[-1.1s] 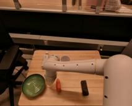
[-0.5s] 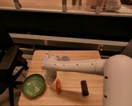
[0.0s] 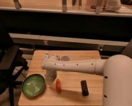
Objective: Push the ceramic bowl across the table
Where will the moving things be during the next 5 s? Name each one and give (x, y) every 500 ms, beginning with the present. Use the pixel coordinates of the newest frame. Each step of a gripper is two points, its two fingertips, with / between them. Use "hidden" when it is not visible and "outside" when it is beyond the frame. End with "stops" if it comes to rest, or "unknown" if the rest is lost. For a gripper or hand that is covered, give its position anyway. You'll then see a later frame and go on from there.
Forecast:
robot's right gripper: (50, 85)/(49, 85) (50, 85)/(49, 85) (49, 85)/(49, 84) (49, 85)/(48, 84) (49, 85)/(48, 84) (48, 85)/(47, 84) (48, 85)/(47, 84) (48, 85)/(47, 84) stops

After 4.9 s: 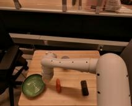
green ceramic bowl: (33, 86) (33, 86) (33, 86) (32, 86) (32, 86) (31, 86) (31, 86) (31, 86) (30, 86) stops
robot's right gripper: (47, 85)/(46, 84) (46, 85)/(46, 84) (46, 85)/(45, 84) (46, 85)/(45, 84) (45, 85)/(44, 85) (45, 85)/(44, 85) (45, 85)/(44, 85) (44, 85)/(43, 85) (44, 85)/(43, 85) stops

